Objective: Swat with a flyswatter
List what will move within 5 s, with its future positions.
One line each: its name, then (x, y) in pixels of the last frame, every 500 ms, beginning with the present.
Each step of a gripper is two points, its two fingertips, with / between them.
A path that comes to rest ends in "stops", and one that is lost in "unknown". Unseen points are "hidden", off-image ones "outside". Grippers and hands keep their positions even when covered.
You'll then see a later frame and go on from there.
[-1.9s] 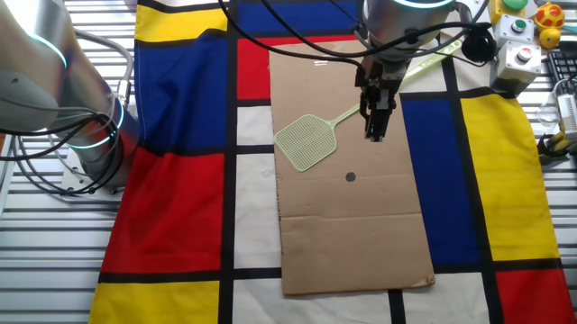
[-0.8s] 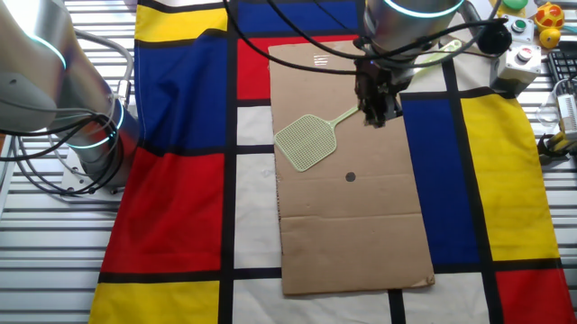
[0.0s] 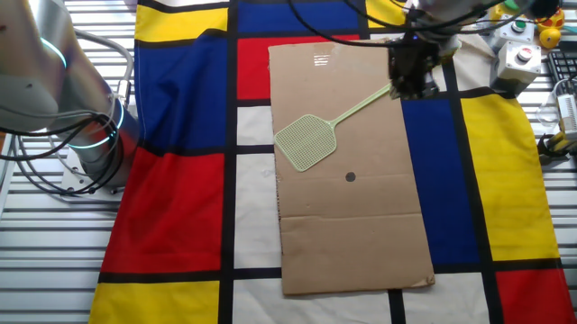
gripper: (396, 97)/(396, 97) (404, 87)/(404, 87) (415, 78)/(415, 78) (416, 77)/(416, 77) (415, 77)/(415, 77) (415, 77)/(415, 77) (415, 77)/(415, 77) (415, 77)/(415, 77) (413, 65)/(413, 65) (409, 67)/(412, 70) (408, 67)/(412, 72)

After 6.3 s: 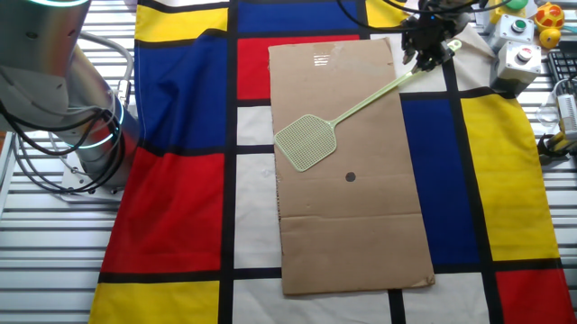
gripper: (409, 67)/(413, 72) (408, 66)/(413, 73) (409, 66)/(414, 73) (408, 66)/(413, 73) (406, 71)/(411, 77) (409, 74)/(414, 80) (406, 75)/(414, 84) (404, 72)/(415, 84) (405, 74)/(413, 83) (404, 77)/(409, 82) (405, 76)/(408, 79)

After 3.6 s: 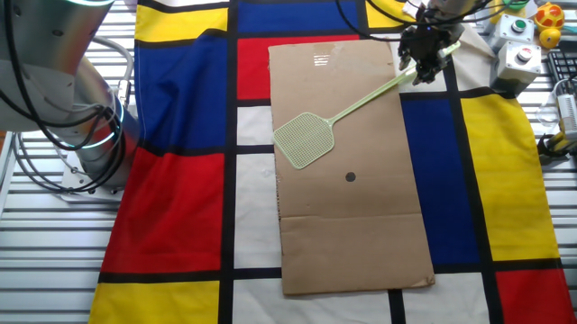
light green flyswatter: (354, 108) (354, 107) (355, 109) (355, 114) (356, 121) (360, 128) (360, 126) (361, 126) (359, 129) (357, 132) (363, 131)
gripper: (404, 72)/(415, 84) (405, 75)/(411, 82) (404, 77)/(409, 82) (404, 76)/(408, 80) (402, 78)/(406, 81) (400, 77)/(404, 80) stops

